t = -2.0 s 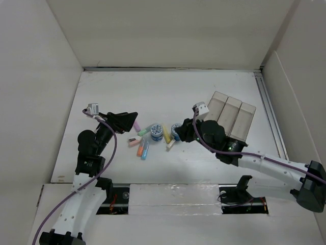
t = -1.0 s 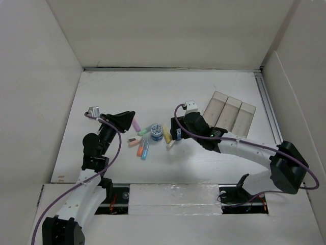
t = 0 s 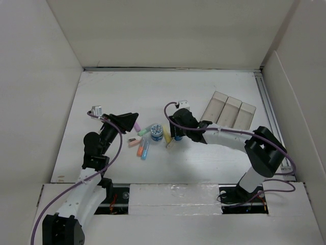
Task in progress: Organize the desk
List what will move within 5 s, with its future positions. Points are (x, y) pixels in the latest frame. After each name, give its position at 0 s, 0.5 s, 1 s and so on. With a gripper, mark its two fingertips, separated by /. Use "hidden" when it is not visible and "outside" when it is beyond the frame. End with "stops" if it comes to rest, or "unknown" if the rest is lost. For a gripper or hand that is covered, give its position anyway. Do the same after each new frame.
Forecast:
blue jar with patterned lid: (177, 132) (193, 100) (227, 103) (232, 104) (233, 107) (234, 108) (231, 111) (231, 111) (231, 111) (231, 111) hidden
blue jar with patterned lid: (157, 132) (157, 132) (157, 132) (157, 132) (157, 132) (157, 132) (157, 132) (157, 132) (157, 132) (169, 126) (215, 106)
robot's left gripper: (131, 113)/(137, 113) (131, 113)/(137, 113) (131, 113)/(137, 113) (132, 113)/(137, 113) (132, 113)/(137, 113) (132, 113)/(137, 113) (132, 112)/(137, 113) (125, 113)/(131, 112) (119, 114)/(125, 111) (121, 114)/(127, 112) (123, 114)/(129, 112)
robot's right gripper: (172, 130)/(183, 127) (187, 97)/(199, 98) (225, 95)/(236, 101) (232, 97)/(241, 104) (234, 99)/(242, 107) (234, 101)/(243, 108) (229, 97)/(241, 106) (161, 119)/(175, 115) (151, 136)/(165, 129) (152, 129)/(163, 124) (215, 102)/(227, 107)

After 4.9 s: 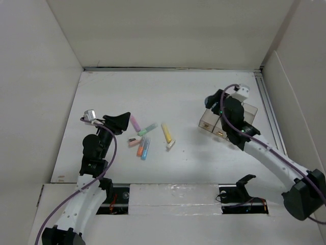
blue jar with patterned lid: (211, 102) (226, 118) (224, 124) (224, 125) hidden hidden hidden (224, 125) stops
robot's left gripper: (123, 115)/(129, 112) (125, 115)/(131, 113) (125, 114)/(131, 112) (125, 114)/(131, 112) (126, 115)/(131, 113) (156, 116)/(163, 117) (140, 111)/(149, 110) (133, 114)/(143, 113) (134, 115)/(143, 113) (136, 115)/(146, 115) (140, 116)/(149, 116)
robot's right gripper: (210, 97)/(222, 102) (226, 111)/(236, 118) (224, 117)/(234, 124) (221, 113)/(235, 122) (187, 119)/(187, 119) (212, 104)/(215, 104) (172, 140)/(184, 137) (164, 149)/(178, 145) (169, 144)/(172, 143) (198, 122)/(200, 123) (240, 119)/(242, 120)

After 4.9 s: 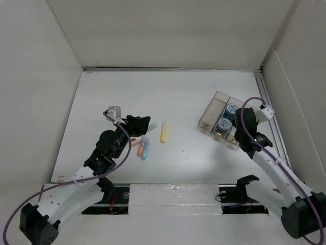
robot's left gripper: (140, 116)/(149, 116) (138, 116)/(147, 116) (138, 116)/(147, 116) (137, 118)/(140, 117) (131, 134)/(142, 130) (119, 122)/(128, 116) (103, 122)/(109, 117) stops
robot's right gripper: (240, 115)/(241, 117) (246, 124)/(248, 125) (240, 123)/(247, 130) (216, 115)/(218, 116) (181, 129)/(186, 128) (138, 143)/(145, 138) (135, 146)/(145, 138) (132, 148)/(142, 138) (129, 143)/(140, 132) (124, 150)/(136, 139) (122, 145)/(134, 135)

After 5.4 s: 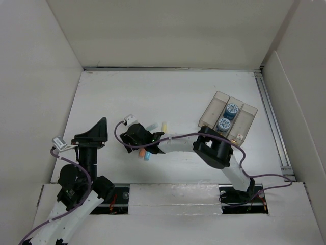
robot's left gripper: (100, 121)/(104, 117) (113, 116)/(120, 111) (146, 122)/(156, 121) (143, 120)/(153, 121) (143, 122)/(154, 122) (146, 124)/(149, 124) (161, 138)/(170, 139) (162, 136)/(172, 136) (160, 133)/(168, 133) (161, 132)/(165, 132) (180, 112)/(183, 112)
robot's right gripper: (126, 144)/(136, 137) (146, 112)/(156, 109) (226, 110)/(236, 117) (242, 122)/(249, 132) (241, 122)/(250, 134) (241, 115)/(241, 115) (196, 119)/(202, 120) (203, 121)/(205, 122) (204, 120)/(207, 120) (205, 119)/(208, 120) (219, 117)/(222, 118)

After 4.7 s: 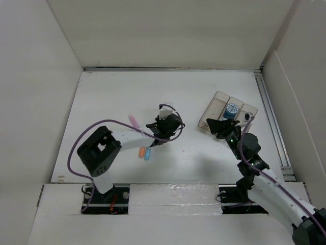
yellow highlighter: hidden (201, 102) (211, 102) (211, 110) (213, 117) stops
pink-purple highlighter: (134, 123) (134, 123) hidden hidden (134, 123) (134, 123) (134, 123) hidden hidden (143, 121) hidden
robot's left gripper: (165, 128)/(169, 128) (197, 103)/(201, 103) (212, 104)/(215, 105) (211, 108)/(215, 109) (209, 100)/(214, 101) (161, 111)/(167, 109) (127, 121)/(134, 117) (131, 122)/(137, 118) (135, 121)/(136, 120) (132, 121)/(137, 119) (136, 123)/(140, 121)
robot's right gripper: (208, 118)/(211, 119) (220, 118)/(223, 120) (219, 118)/(223, 121) (216, 120)/(220, 122) (215, 120)/(219, 122) (213, 122)/(213, 122) (204, 122)/(208, 124) stops

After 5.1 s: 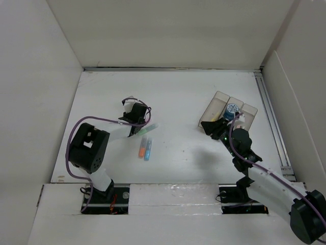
pink-purple highlighter: hidden hidden hidden hidden hidden hidden hidden (210, 106) (210, 116) stops
robot's left gripper: (136, 123)/(141, 121) (138, 123)/(145, 121) (139, 126)/(146, 125) (141, 123)/(144, 123) (141, 120)/(144, 119) (180, 111)/(183, 111) (207, 102)/(210, 102) (211, 105)/(215, 106) (204, 109)/(210, 109) (152, 117)/(160, 116) (147, 126)/(154, 125)
robot's right gripper: (202, 121)/(206, 123) (200, 122)/(204, 123) (199, 122)/(204, 123) (199, 122)/(204, 123) (199, 122)/(204, 123) (232, 117)/(232, 117) (224, 121)/(224, 121) (222, 120)/(223, 121) (220, 120)/(221, 120) (214, 121)/(214, 121) (211, 120)/(213, 121)

